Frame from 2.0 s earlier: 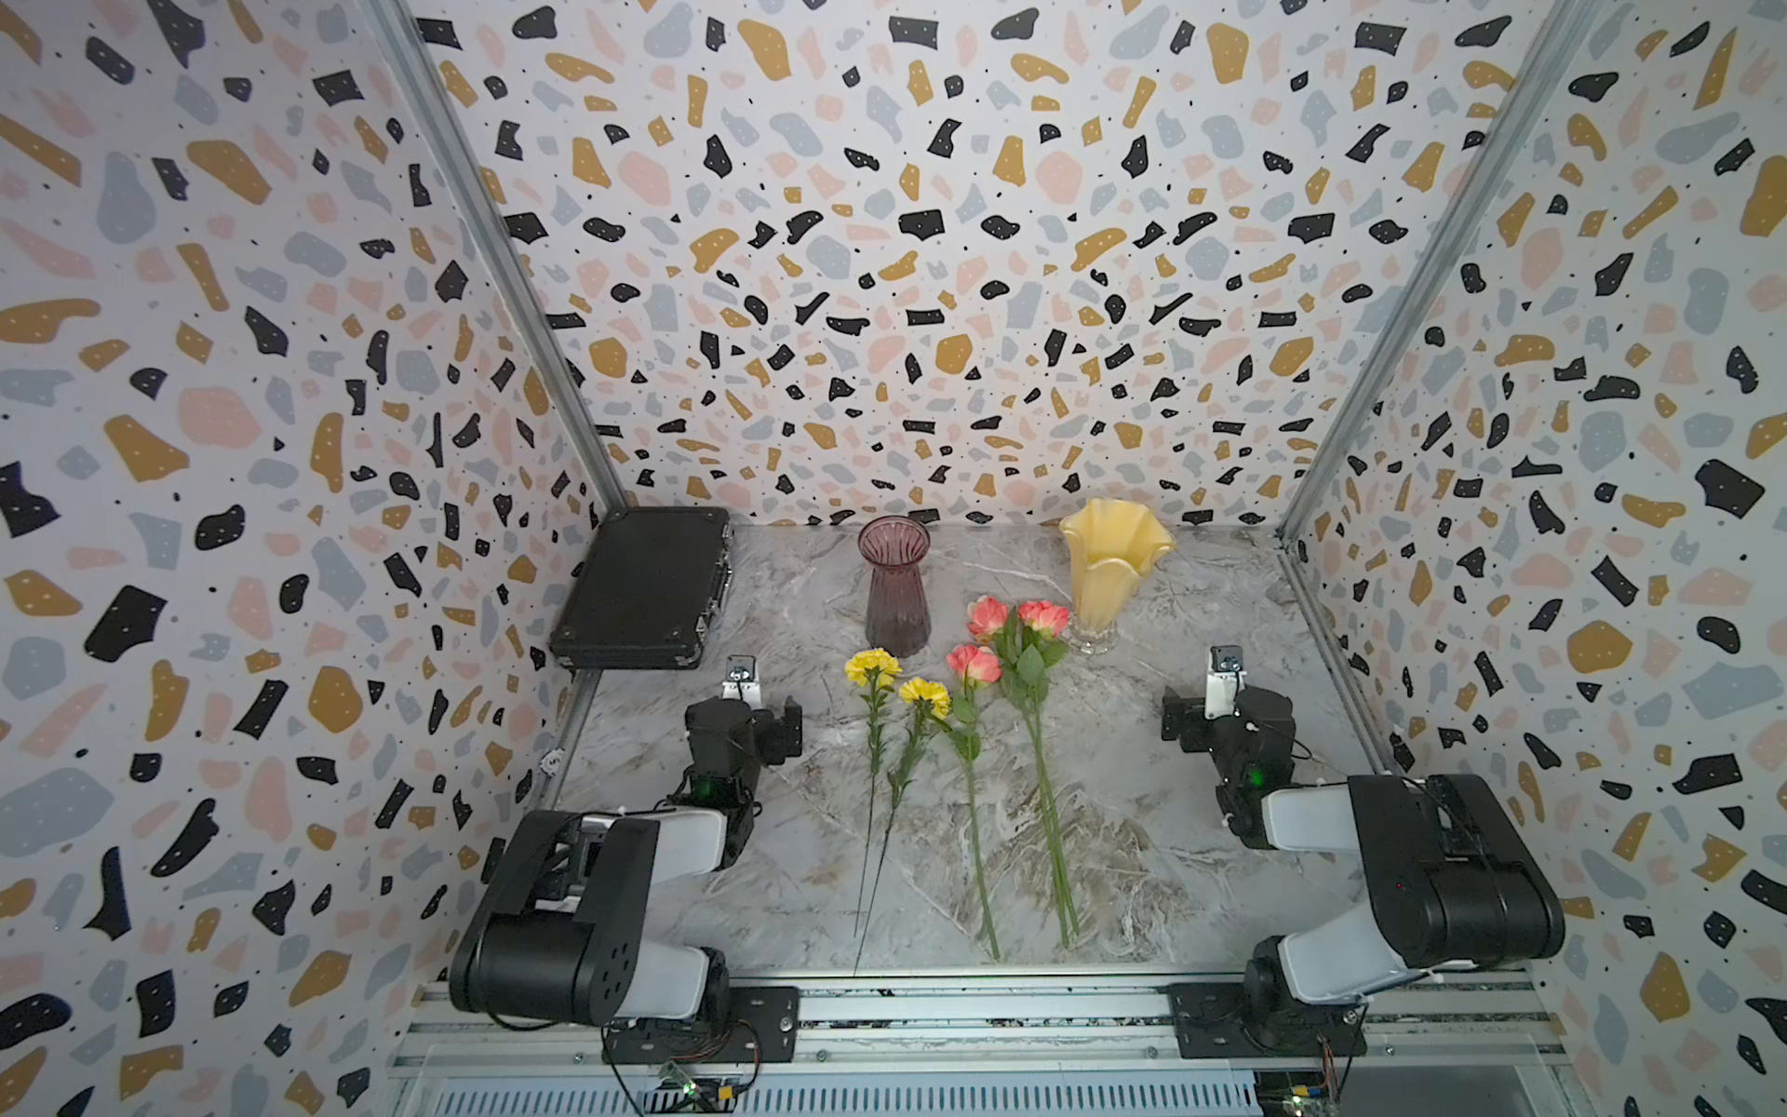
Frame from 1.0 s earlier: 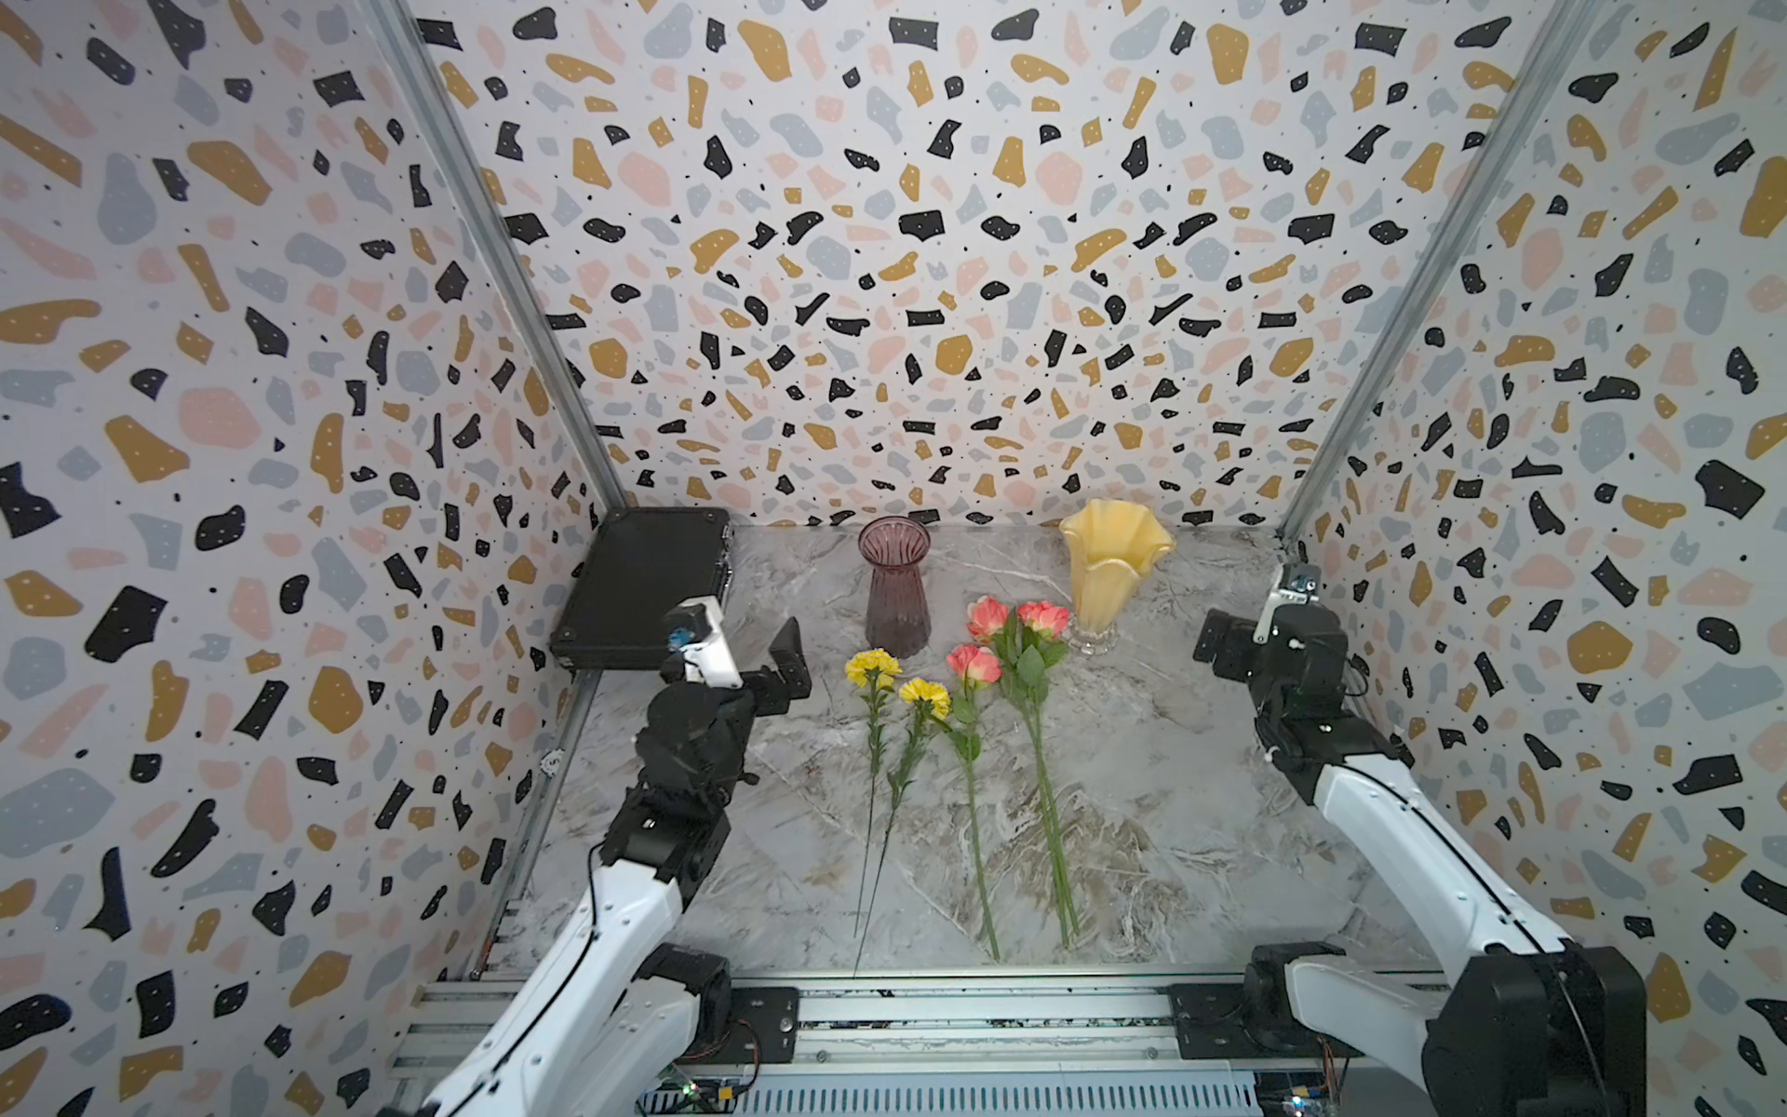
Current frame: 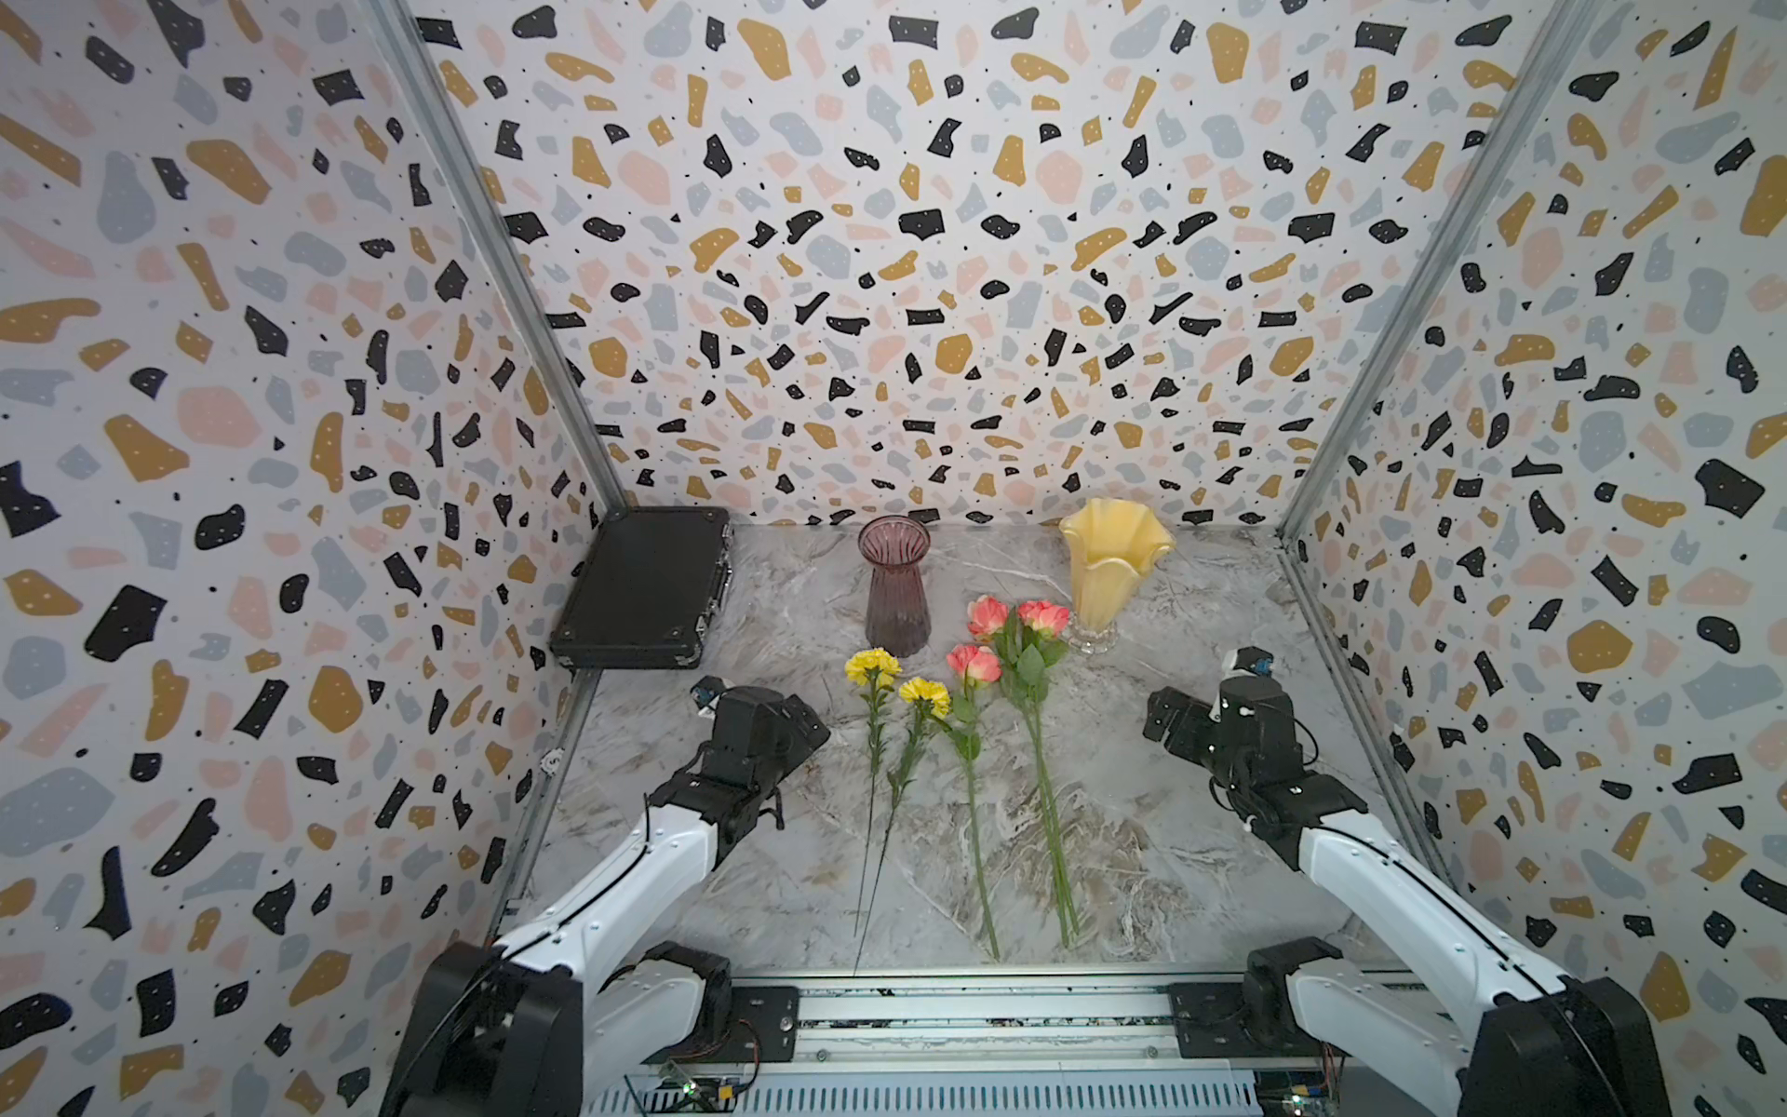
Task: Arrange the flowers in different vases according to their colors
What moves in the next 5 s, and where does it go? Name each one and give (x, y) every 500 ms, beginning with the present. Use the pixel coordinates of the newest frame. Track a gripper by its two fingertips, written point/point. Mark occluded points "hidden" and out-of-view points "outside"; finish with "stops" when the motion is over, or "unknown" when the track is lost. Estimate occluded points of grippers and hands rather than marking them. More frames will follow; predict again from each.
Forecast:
pink rose: (972, 768) (972, 768) (972, 768) (972, 768) (973, 763) (976, 736) (1010, 658) (1107, 507) (1191, 365) (1182, 359) (1183, 342)
robot's left gripper: (759, 752)/(811, 709) (777, 743)/(831, 703) (756, 756)/(809, 711) (757, 754)/(808, 708) (759, 755)/(810, 709) (764, 752)/(813, 709) (857, 729)/(919, 714) (904, 715)/(968, 727) (908, 707)/(973, 722) (914, 709)/(978, 725) (921, 716)/(983, 732)
robot's right gripper: (1150, 699)/(1213, 725) (1003, 743)/(1048, 736) (968, 773)/(999, 765) (962, 786)/(984, 779) (975, 781)/(976, 781) (980, 754)/(982, 753) (1006, 700)/(1009, 699) (1098, 566)/(1101, 566) (1174, 395)/(1176, 396) (1162, 416)/(1164, 416) (1179, 374)/(1181, 374)

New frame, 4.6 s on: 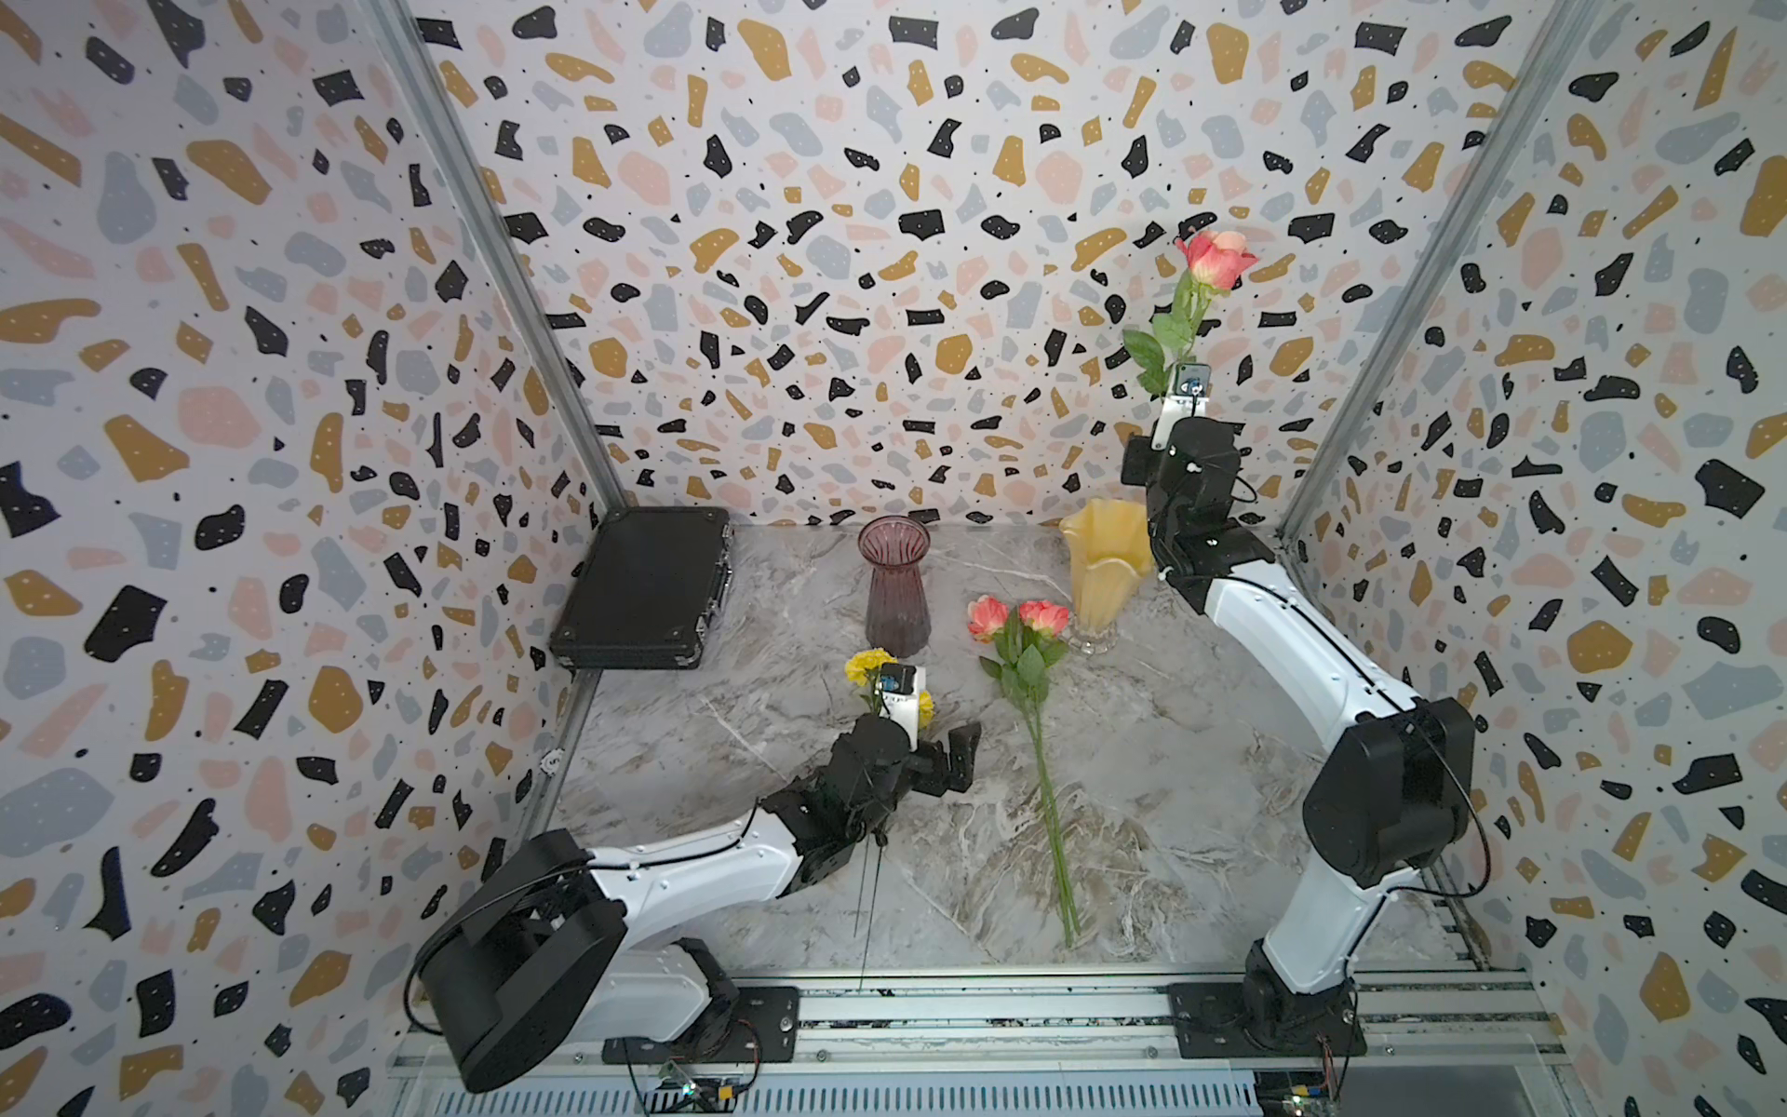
pink rose: (1173, 369) (1177, 352) (1162, 389) (1163, 433) (1170, 467) stops
robot's left gripper: (915, 712)/(979, 728) (923, 713)/(986, 729) (909, 711)/(973, 721) (858, 713)/(926, 707) (843, 720)/(910, 707) (850, 718)/(908, 701) (877, 731)/(931, 717) (883, 725)/(937, 712) (934, 726)/(994, 736) stops
robot's right gripper: (1164, 414)/(1166, 414) (1180, 368)/(1182, 368) (1144, 429)/(1146, 430) (1131, 458)/(1162, 462) (1147, 496)/(1187, 504) (1071, 698)/(1108, 695) (1034, 732)/(1060, 729) (1038, 740)/(1052, 738) (1032, 734)/(1047, 732) stops

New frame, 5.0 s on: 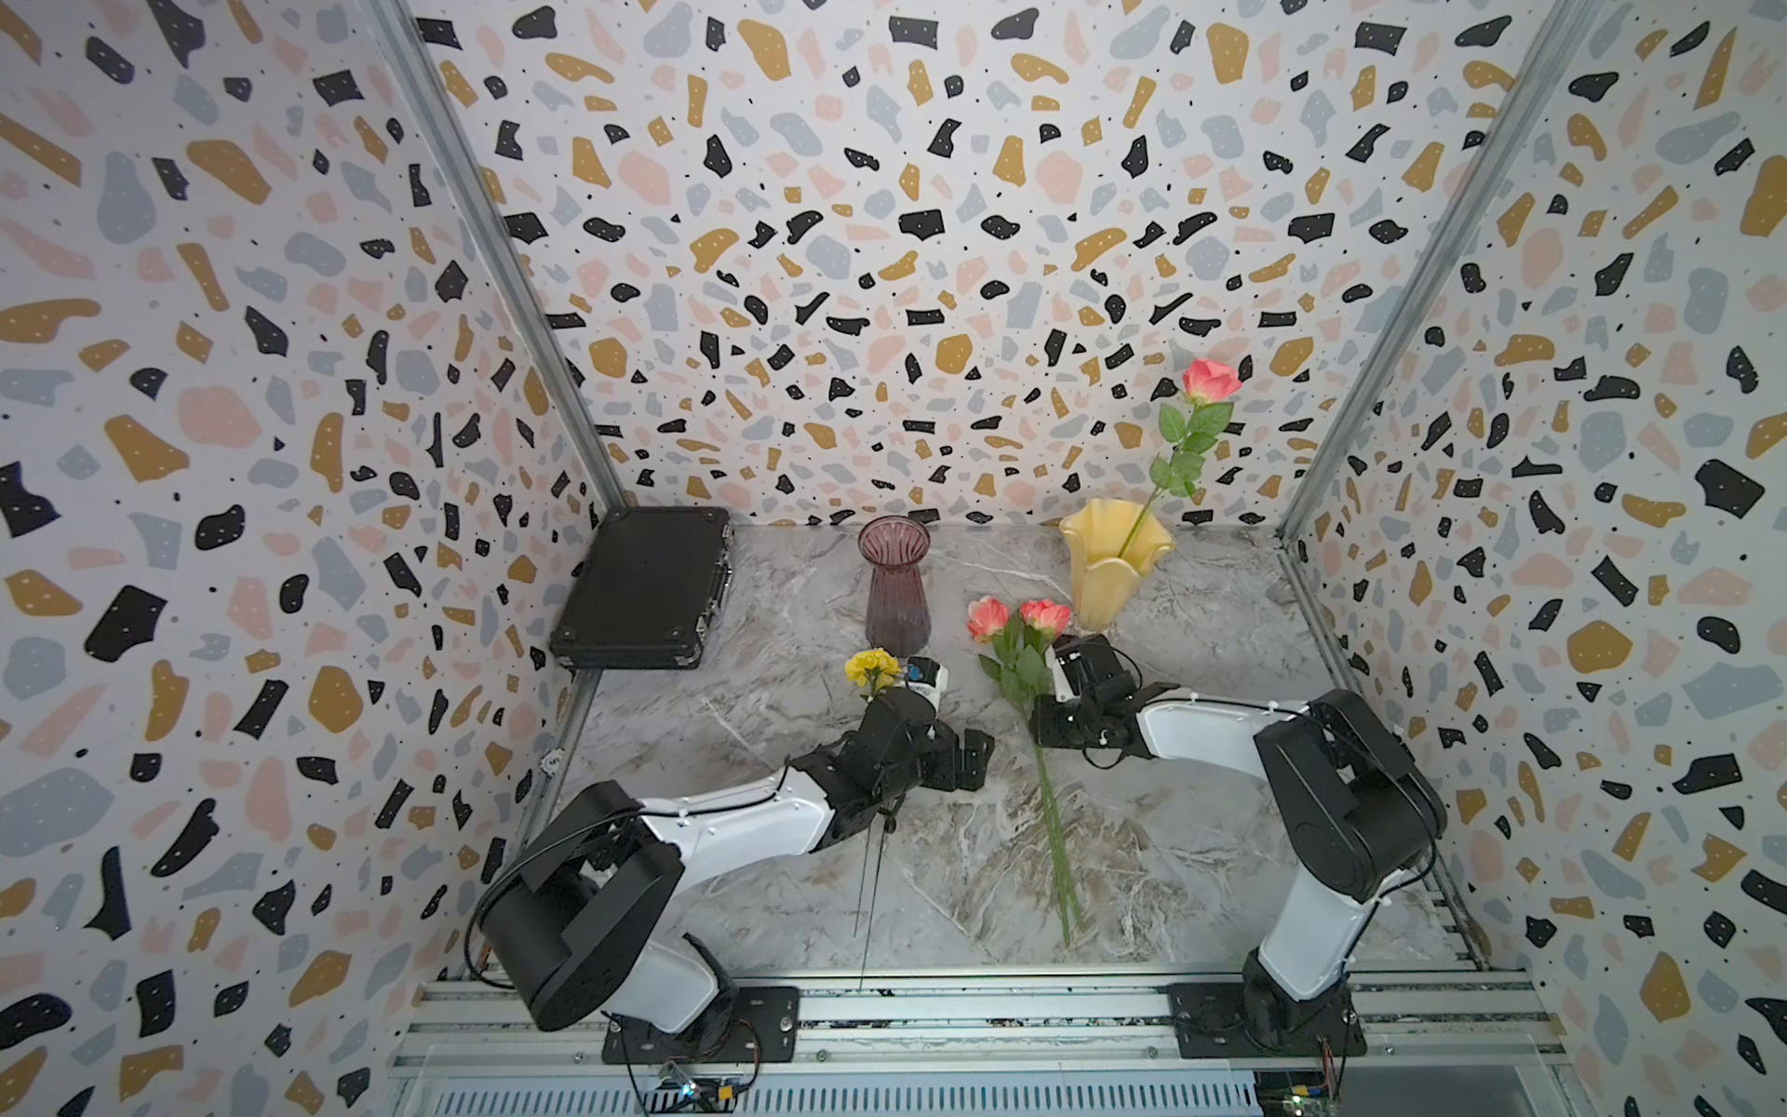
pink rose: (1041, 734) (1041, 734) (1053, 720) (1072, 624) (1091, 496) (1111, 369) (1152, 288) (1119, 339) (1092, 405) (1092, 431) (1082, 432)
robot's left gripper: (930, 731)/(991, 742) (930, 731)/(991, 742) (928, 729)/(989, 740) (850, 713)/(918, 701) (877, 720)/(943, 720) (976, 743)/(1034, 771) (976, 737)/(1035, 764) (976, 737)/(1034, 765) (972, 738)/(1031, 765) (917, 722)/(985, 735) (840, 723)/(911, 715)
robot's right gripper: (1029, 727)/(1041, 727) (1033, 727)/(1036, 727) (1046, 716)/(1049, 716) (1064, 691)/(1067, 690) (1055, 603)/(1058, 603) (1102, 413)/(1106, 412) (1146, 307)/(1151, 306) (1103, 386)/(1107, 386) (1084, 424)/(1094, 423) (1085, 434)/(1123, 432) (1110, 504)/(1155, 506)

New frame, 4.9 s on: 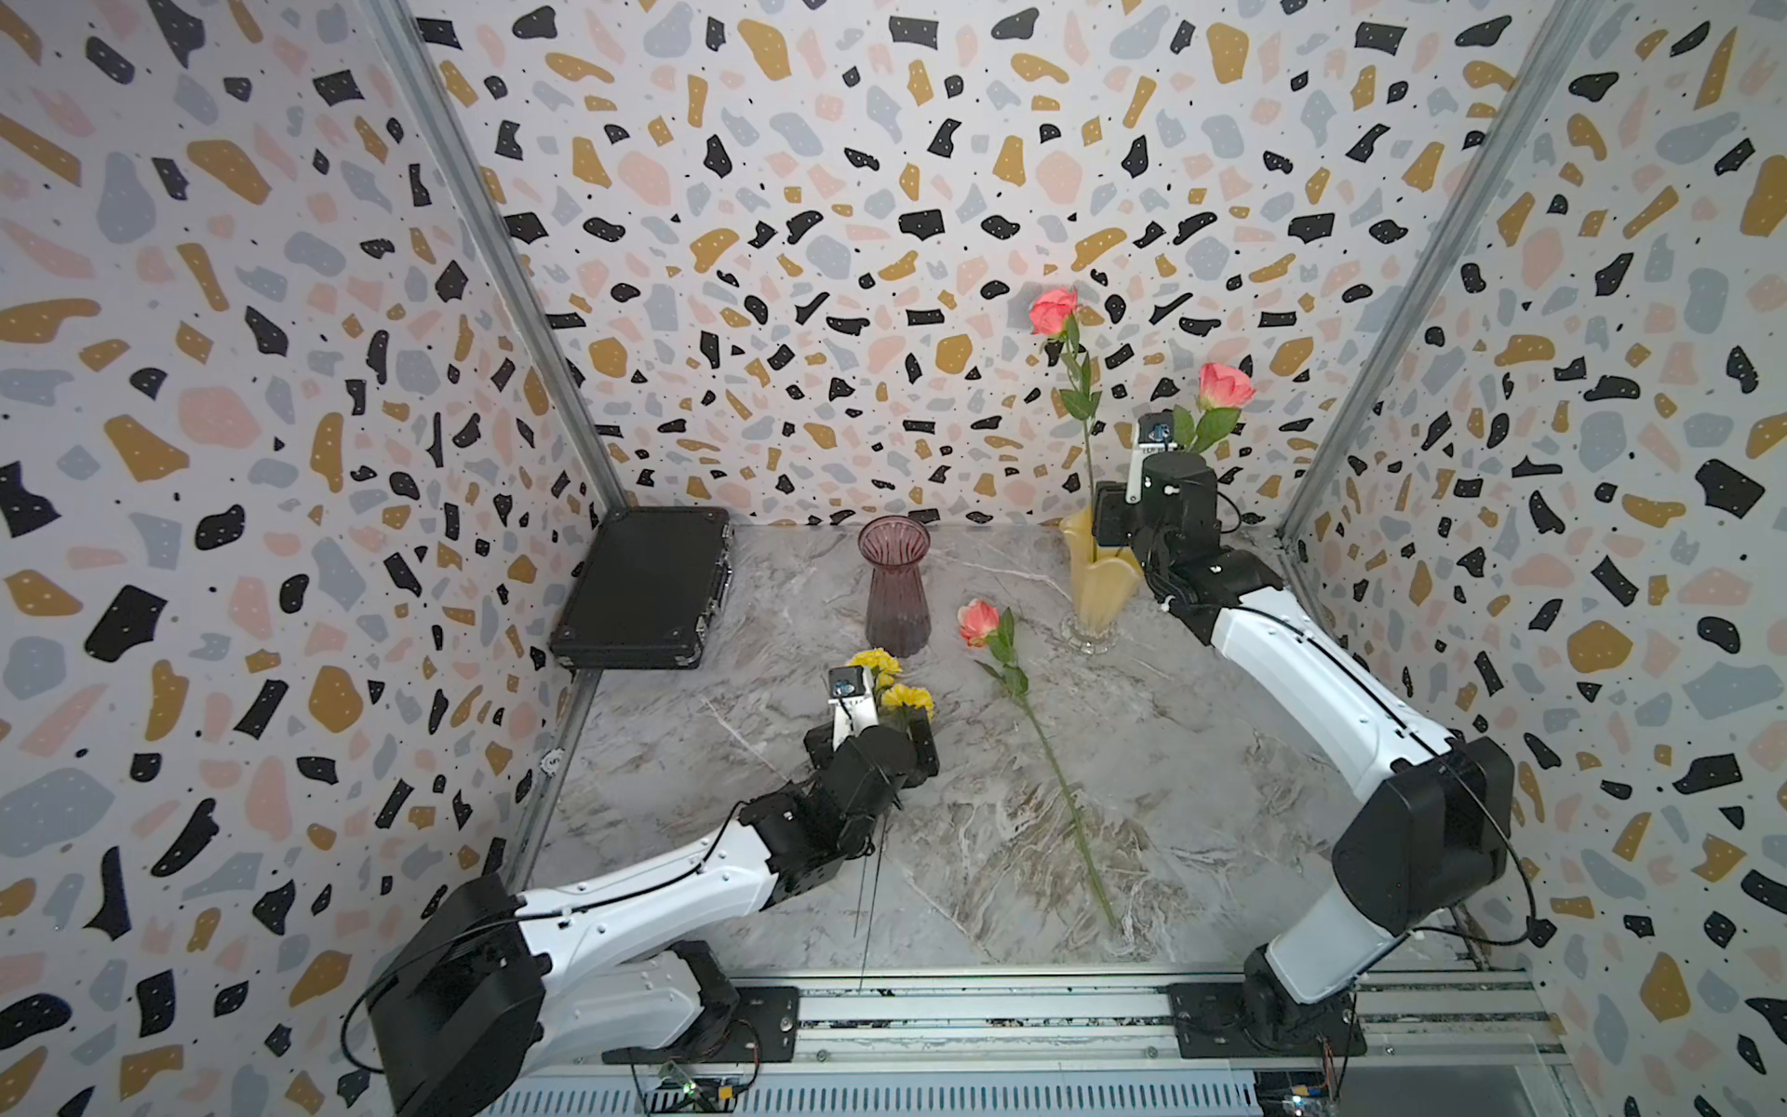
pink rose: (1036, 734) (1036, 734) (1036, 734) (1041, 734) (1039, 734) (1036, 734) (1052, 734) (1069, 677) (1065, 534) (1096, 353) (1143, 284)
robot's left gripper: (852, 717)/(924, 711) (852, 721)/(922, 716) (903, 728)/(969, 735) (924, 741)/(988, 748) (924, 741)/(988, 749) (925, 742)/(989, 749) (929, 733)/(994, 740) (851, 713)/(921, 704) (807, 731)/(868, 703) (825, 727)/(884, 700) (831, 726)/(888, 700)
robot's right gripper: (1101, 486)/(1147, 485) (1037, 655)/(1074, 648) (1021, 735)/(1046, 725) (1014, 733)/(1036, 725) (1024, 730)/(1046, 722) (1026, 729)/(1040, 725) (1042, 729)/(1045, 728) (1073, 684)/(1076, 684) (1065, 592)/(1068, 591) (1103, 401)/(1107, 401) (1144, 345)/(1148, 344)

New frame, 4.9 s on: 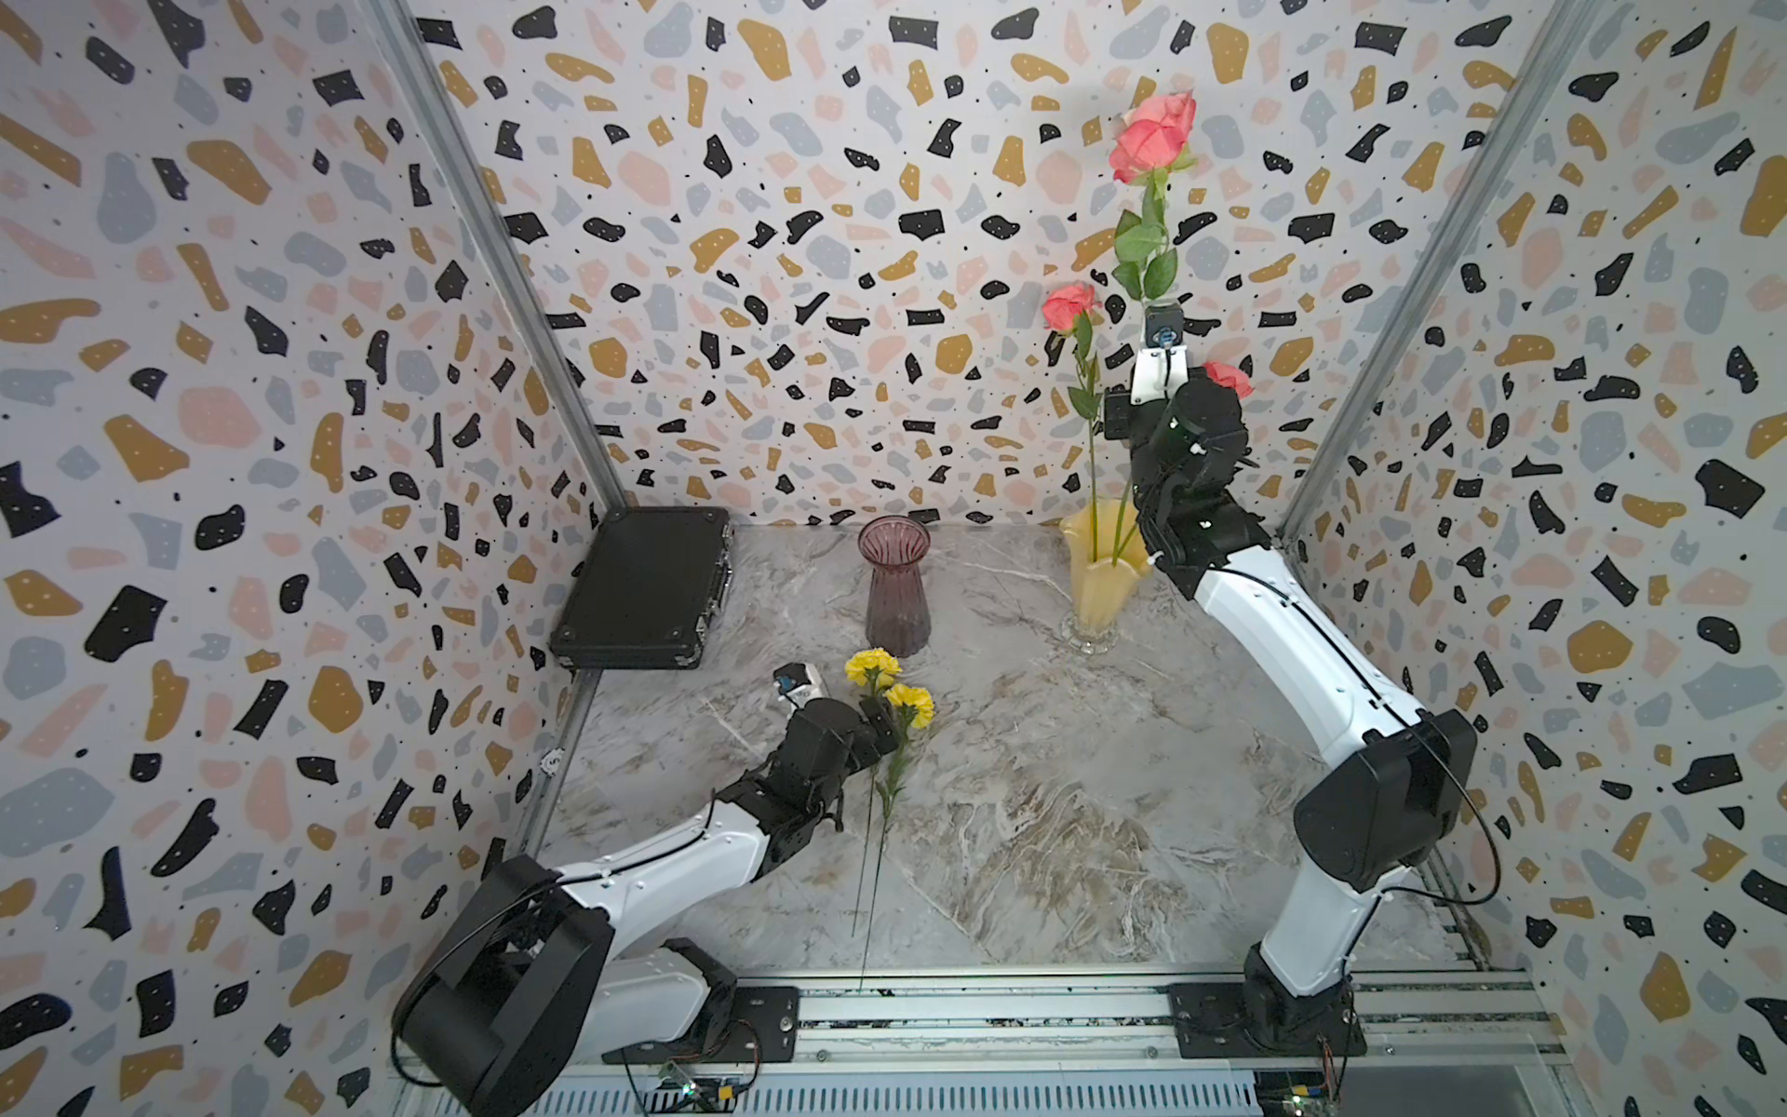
pink rose: (1142, 290) (1150, 245) (1108, 316) (1058, 399) (1028, 464) stops
robot's left gripper: (830, 726)/(887, 700) (835, 726)/(892, 701) (839, 729)/(896, 704) (839, 727)/(896, 703) (831, 731)/(886, 701) (752, 755)/(808, 709) (762, 776)/(827, 744) (736, 785)/(798, 742) (708, 797)/(765, 744) stops
robot's right gripper: (1144, 346)/(1148, 345) (1137, 326)/(1140, 325) (1117, 357)/(1120, 356) (1083, 415)/(1085, 414) (1053, 457)/(1077, 453) (1054, 591)/(1078, 590) (983, 754)/(1004, 749) (949, 770)/(969, 765) (896, 831)/(917, 825) (882, 827)/(905, 822) (872, 827)/(894, 822)

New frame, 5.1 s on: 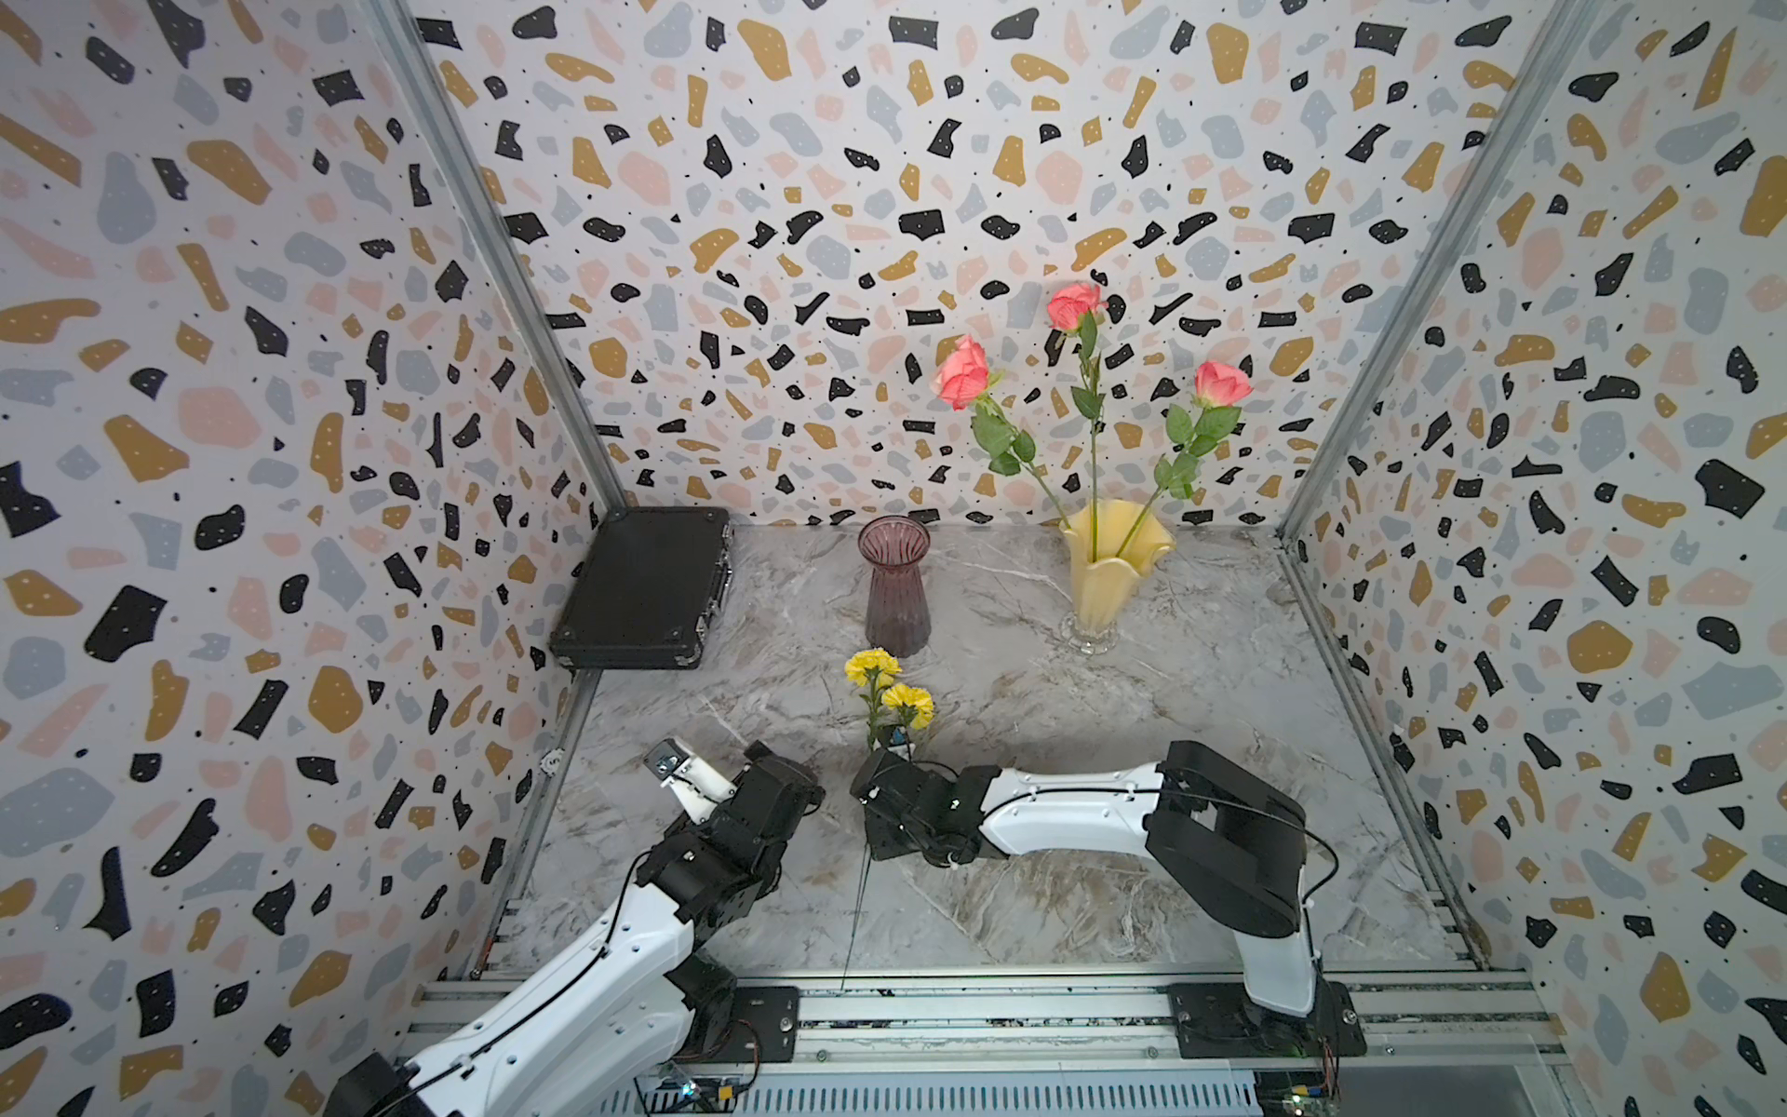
yellow carnation: (885, 796) (885, 796) (893, 793) (899, 793) (915, 727) (915, 535) (902, 375) (882, 357) (885, 427) (893, 491) (914, 503)
robot's left gripper: (699, 802)/(755, 747) (700, 804)/(756, 749) (700, 802)/(757, 748) (702, 800)/(758, 746) (773, 765)/(836, 742) (821, 763)/(881, 753) (812, 752)/(871, 740) (810, 753)/(870, 741) (804, 756)/(865, 742) (745, 785)/(801, 744) (702, 818)/(749, 758)
robot's right gripper: (871, 828)/(894, 822) (871, 827)/(895, 822) (892, 818)/(898, 817) (905, 817)/(913, 815) (935, 781)/(936, 781) (905, 599)/(905, 598) (919, 382)/(920, 381) (882, 405)/(882, 405) (877, 462)/(877, 462) (882, 484)/(897, 479) (910, 613)/(927, 608)

